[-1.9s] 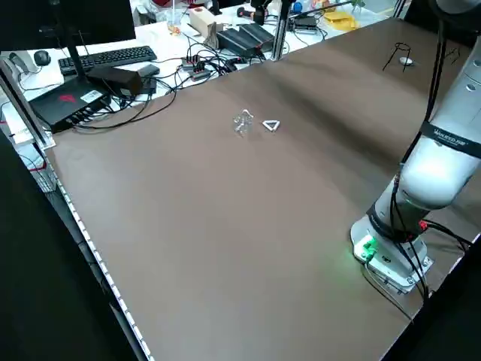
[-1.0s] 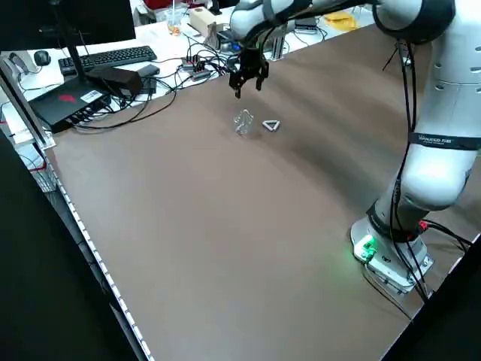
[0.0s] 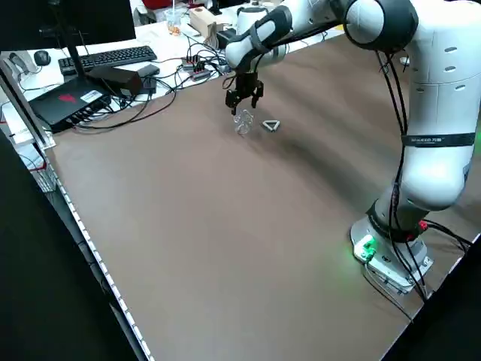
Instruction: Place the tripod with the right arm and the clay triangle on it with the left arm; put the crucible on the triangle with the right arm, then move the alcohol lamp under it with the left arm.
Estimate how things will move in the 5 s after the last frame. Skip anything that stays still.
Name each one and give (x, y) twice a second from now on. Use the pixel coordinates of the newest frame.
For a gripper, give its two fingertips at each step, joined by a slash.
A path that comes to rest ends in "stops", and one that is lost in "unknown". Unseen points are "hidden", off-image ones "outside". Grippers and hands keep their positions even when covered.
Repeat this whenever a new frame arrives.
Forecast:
black wire tripod: (395, 57) (393, 55) (389, 53) (376, 54) (362, 68) (349, 83) (348, 88) (347, 92) stops
robot's left gripper: (253, 107)/(234, 113) (254, 106)/(236, 112) (254, 105)/(238, 112) (270, 103)/(255, 110) (269, 104)/(255, 111) (271, 104)/(256, 110) (273, 118)/(262, 122) (271, 122)/(262, 126) stops
robot's right gripper: (407, 45)/(404, 47) (405, 46)/(404, 46) (400, 39)/(399, 39) (389, 42)/(388, 42) (371, 59)/(370, 59) (361, 74)/(360, 74) (361, 81)/(359, 81) (360, 83)/(358, 83) (362, 78)/(352, 77) (373, 46)/(363, 46) (390, 15)/(381, 16)

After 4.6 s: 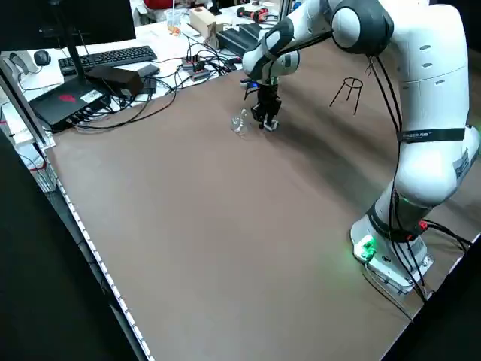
white clay triangle: (271, 125) (271, 124) (270, 123) (270, 121) (276, 92) (301, 82) (330, 76) (356, 70) (353, 76) (350, 80) (351, 81)
robot's left gripper: (269, 125)/(261, 128) (270, 126)/(264, 128) (270, 127)/(267, 128) (265, 121)/(263, 122) (272, 94)/(270, 95) (317, 65)/(315, 66) (353, 67)/(351, 68) (354, 73)/(352, 75) (350, 81)/(349, 82) stops
robot's right gripper: (376, 41)/(366, 41) (395, 10)/(386, 10) outside outside outside outside outside outside outside/(438, 3) (437, 18)/(430, 20) (439, 24)/(433, 25)

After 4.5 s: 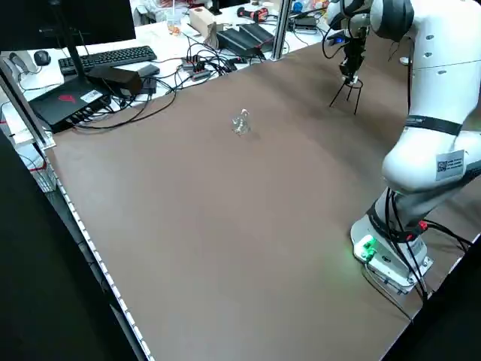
white crucible: (406, 61) (406, 61) (406, 61) (406, 61) (406, 61) (406, 61) (406, 61) hidden hidden hidden (371, 44)
robot's left gripper: (348, 82)/(346, 83) (348, 82)/(347, 83) (351, 82)/(348, 83) (350, 79)/(345, 82) (335, 48)/(324, 57) (298, 48)/(283, 55) (258, 64)/(236, 71) (238, 88)/(213, 95) (233, 95)/(209, 99) (233, 111)/(214, 109) (234, 124)/(217, 115)
robot's right gripper: (437, 17)/(430, 19) (439, 23)/(433, 25) (440, 29)/(434, 30) (427, 46)/(423, 46) (417, 53)/(415, 53) (412, 55)/(410, 55) (409, 57)/(407, 57) (408, 59)/(407, 60) (407, 58)/(407, 58) (404, 37)/(403, 37) (386, 38)/(385, 37)

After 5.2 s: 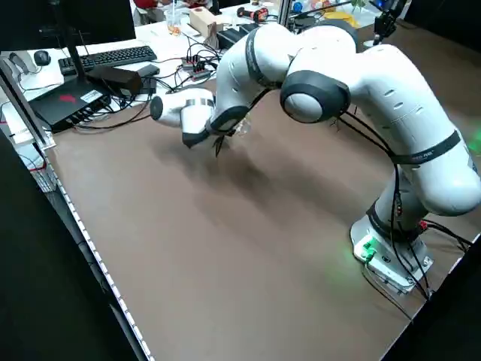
robot's left gripper: (233, 129)/(217, 119) (239, 135)/(223, 124) (247, 131)/(232, 121) (252, 129)/(237, 120) (255, 128)/(241, 120) (262, 124)/(250, 116) (288, 111)/(277, 102) (314, 105)/(302, 96) (327, 99)/(316, 90) (334, 98)/(322, 89) (334, 97)/(321, 88)
robot's right gripper: (377, 45)/(377, 44) (366, 65)/(365, 64) (363, 74)/(362, 74) (359, 76)/(359, 75) (359, 76)/(358, 76) (361, 73)/(354, 69) (370, 48)/(362, 44) (397, 19)/(390, 18) outside outside outside

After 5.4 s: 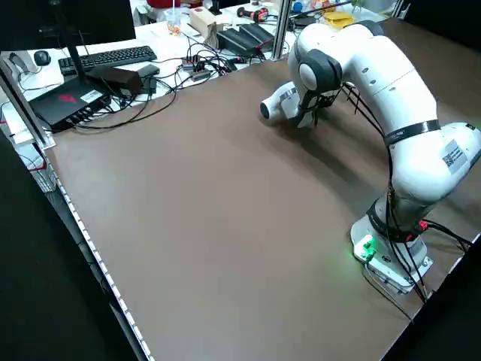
robot's left gripper: (332, 96)/(319, 87) (328, 95)/(314, 86) (325, 98)/(311, 89) (317, 99)/(303, 90) (320, 100)/(308, 90) (318, 101)/(307, 93) (321, 102)/(312, 95) (327, 101)/(317, 94) (332, 98)/(322, 91) (334, 97)/(324, 89) (338, 95)/(327, 88)

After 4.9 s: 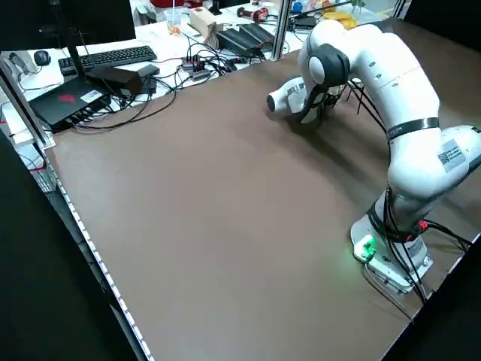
robot's left gripper: (338, 96)/(327, 88) (338, 96)/(327, 88) (330, 94)/(317, 86) (310, 86)/(296, 80) (294, 63)/(277, 65) (289, 40)/(267, 49) (280, 36)/(257, 47) (281, 30)/(260, 35) (289, 21)/(271, 26) stops
robot's right gripper: outside outside outside outside outside outside outside outside outside outside (404, 15)/(397, 16)

